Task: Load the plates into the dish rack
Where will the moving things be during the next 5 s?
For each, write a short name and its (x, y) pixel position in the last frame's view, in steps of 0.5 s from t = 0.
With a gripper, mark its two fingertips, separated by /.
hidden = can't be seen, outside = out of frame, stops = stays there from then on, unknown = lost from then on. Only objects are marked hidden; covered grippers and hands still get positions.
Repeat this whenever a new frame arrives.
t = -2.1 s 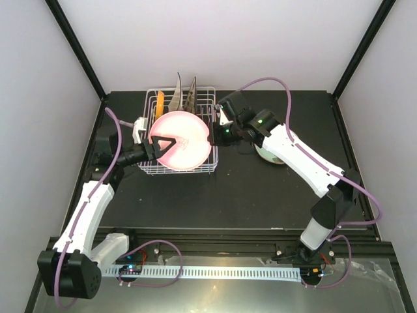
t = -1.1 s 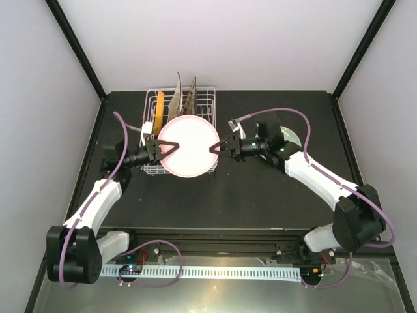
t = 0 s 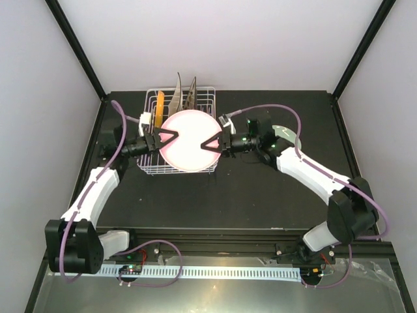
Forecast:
pink plate: (191, 141) (219, 110) (232, 98) (214, 102) (209, 100) (204, 99) (202, 98) (204, 99) (209, 100) (222, 102) (238, 107)
robot's left gripper: (173, 141)/(177, 134) (137, 143)/(149, 134) (129, 153)/(145, 141) (127, 155)/(144, 142) (128, 155)/(144, 142) (129, 156)/(145, 143) (129, 156)/(145, 144) (130, 157)/(146, 144) (136, 154)/(153, 144) (159, 131)/(180, 134) (192, 114)/(208, 120)
robot's right gripper: (202, 146)/(203, 148) (237, 114)/(240, 115) (241, 102)/(244, 103) (221, 107)/(225, 108) (216, 106)/(219, 107) (211, 104)/(214, 105) (209, 104)/(212, 104) (211, 105)/(214, 106) (216, 106)/(219, 107) (225, 110)/(228, 111) (245, 116)/(248, 118)

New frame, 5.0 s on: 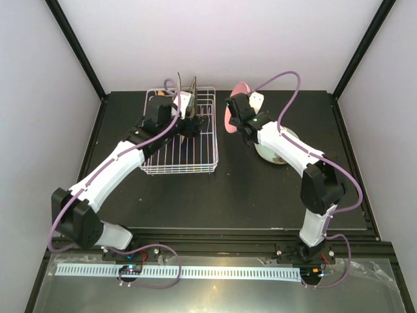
pink plate: (238, 107) (239, 110) (240, 106) (240, 101) (228, 92) (208, 93) (202, 101) (201, 104) (205, 104) (205, 101) (205, 98)
robot's left gripper: (190, 114)/(206, 120) (191, 108)/(206, 112) (194, 112)/(205, 115) (197, 110)/(202, 111) (189, 110)/(192, 110) (180, 109)/(182, 109) stops
robot's right gripper: (244, 115)/(246, 116) (246, 117)/(249, 118) (247, 113)/(250, 114) (247, 109)/(250, 111) (235, 99)/(238, 100) (215, 97)/(219, 98) (211, 106)/(214, 106) (208, 109)/(211, 110) (204, 111)/(213, 112) (210, 112)/(214, 113) (216, 110)/(218, 110)

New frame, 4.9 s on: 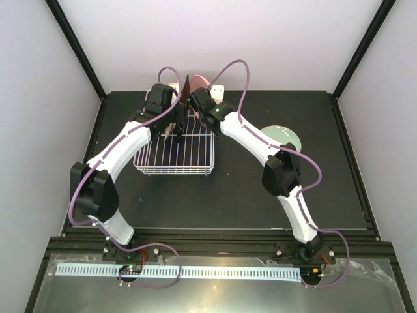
pink plate: (202, 99) (223, 92) (251, 93) (255, 104) (249, 101) (247, 105) (244, 109) (245, 113) stops
robot's left gripper: (178, 109)/(180, 109) (179, 109)/(181, 109) (184, 110)/(187, 110) (184, 122)/(193, 123) (178, 116)/(191, 117) (154, 97)/(171, 98) (148, 107)/(166, 107) (154, 108)/(171, 109) (177, 110)/(194, 115) (191, 112)/(206, 118) (192, 112)/(205, 117)
robot's right gripper: (216, 109)/(218, 110) (236, 106)/(238, 106) (262, 110)/(264, 111) (266, 117)/(268, 118) (261, 112)/(262, 113) (249, 119)/(251, 119) (255, 121)/(257, 123) (259, 126)/(266, 131) (267, 111)/(274, 117) (278, 106)/(286, 112) (283, 108)/(291, 114)

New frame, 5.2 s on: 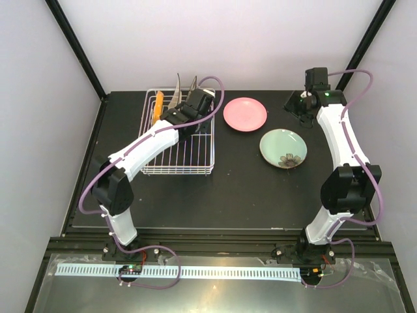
robot's left gripper: (194, 113)/(204, 117) (196, 118)/(202, 120) (199, 117)/(201, 118) (199, 120)/(199, 120) (187, 114)/(204, 121) (186, 111)/(203, 117) (193, 117)/(209, 123) (191, 117)/(210, 124) (187, 112)/(207, 119) (188, 107)/(204, 113) (189, 109)/(200, 112)

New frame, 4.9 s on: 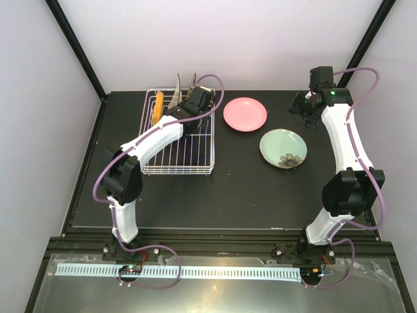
dark patterned plate: (188, 108) (188, 108) (188, 108) (188, 107) (190, 106) (194, 102) (191, 98) (188, 100) (186, 103) (184, 104) (182, 107)
robot's left gripper: (189, 108)/(201, 112) (191, 111)/(198, 114) (193, 111)/(195, 112) (192, 111)/(194, 112) (191, 109)/(194, 109) (194, 107)/(197, 108) (192, 103)/(195, 104) (188, 106)/(191, 107) (184, 107)/(187, 108) (183, 109)/(186, 110) (180, 116)/(183, 117)

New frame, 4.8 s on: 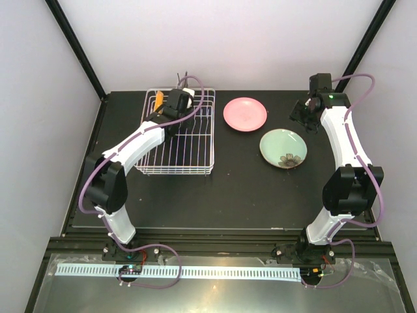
pink plate: (245, 114) (245, 114) (245, 114) (245, 114) (245, 114) (245, 114) (244, 114) (239, 114) (239, 114) (247, 117) (254, 129)
robot's left gripper: (181, 111)/(184, 112) (179, 115)/(184, 116) (171, 104)/(186, 108) (175, 99)/(190, 103) (167, 98)/(188, 104) (171, 116)/(191, 124) (166, 114)/(187, 122) (168, 113)/(189, 122) (202, 126)/(219, 144) (238, 145)/(244, 167) (249, 144)/(253, 164)
robot's right gripper: (292, 118)/(300, 123) (292, 118)/(301, 123) (288, 119)/(296, 124) (283, 113)/(291, 118) (268, 114)/(274, 118) (260, 115)/(267, 119) (260, 117)/(266, 121) (258, 120)/(260, 121) (260, 123)/(260, 123) (273, 114)/(273, 114) (282, 135)/(282, 135)

